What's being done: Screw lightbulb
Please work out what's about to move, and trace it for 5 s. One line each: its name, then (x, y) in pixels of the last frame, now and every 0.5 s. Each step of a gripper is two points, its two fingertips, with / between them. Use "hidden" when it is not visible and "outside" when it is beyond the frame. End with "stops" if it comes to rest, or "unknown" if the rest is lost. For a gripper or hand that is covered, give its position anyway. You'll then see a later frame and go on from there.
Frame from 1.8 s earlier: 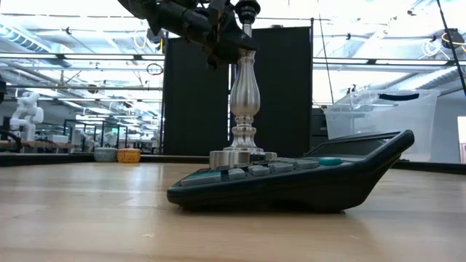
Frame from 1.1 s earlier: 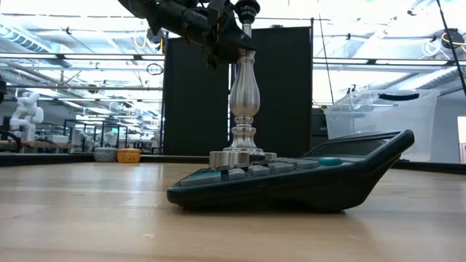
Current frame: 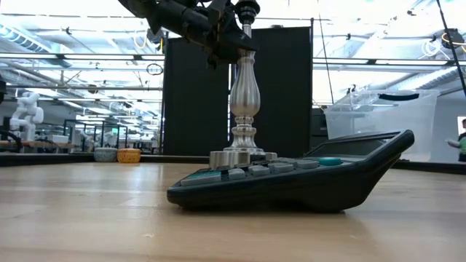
robot's left gripper: (253, 60)/(257, 50) (252, 60)/(257, 50) (252, 61)/(257, 51) (252, 61)/(257, 51) (253, 60)/(257, 49) (254, 57)/(258, 46) stops

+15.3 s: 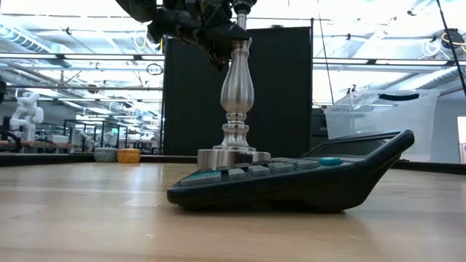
silver table lamp: (237, 95) (237, 95) (242, 99) (244, 102) (242, 104) (242, 104) (242, 100) (226, 86) (220, 77) (233, 83) (234, 95)
robot's left gripper: (253, 47)/(250, 33) (253, 49)/(251, 35) (255, 53)/(256, 41) (253, 59)/(257, 50) (249, 63)/(255, 55) (248, 63)/(254, 56) (255, 53)/(257, 43) (245, 22)/(236, 3) (244, 13)/outside (252, 28)/(246, 13) (253, 53)/(255, 44)

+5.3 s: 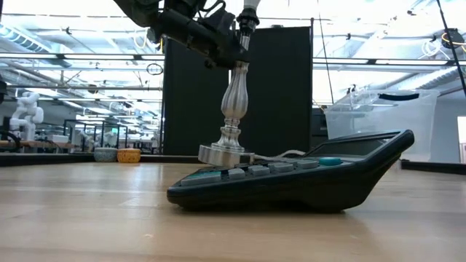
white lightbulb: (252, 1) (248, 2) (243, 2) (240, 2) (240, 2) (240, 2) (240, 2) (241, 2) (245, 1) stops
robot's left gripper: (248, 59)/(253, 52) (245, 52)/(252, 45) (241, 55)/(248, 48) (241, 55)/(248, 48) (241, 55)/(248, 48) (241, 55)/(248, 48) (242, 55)/(248, 48) (243, 54)/(250, 47) stops

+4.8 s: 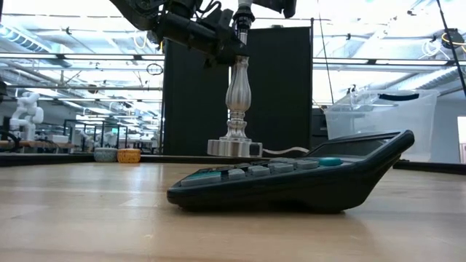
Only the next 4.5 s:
silver table lamp: (238, 96) (238, 96) (243, 96) (238, 88) (237, 83) (242, 90) (240, 97) (243, 90) stops
robot's left gripper: (247, 54)/(252, 46) (247, 54)/(252, 46) (249, 53)/(253, 45) (254, 39)/(252, 27) (256, 27)/(252, 12) (257, 37)/(257, 24) (253, 52)/(257, 43) (249, 48)/(256, 39) stops

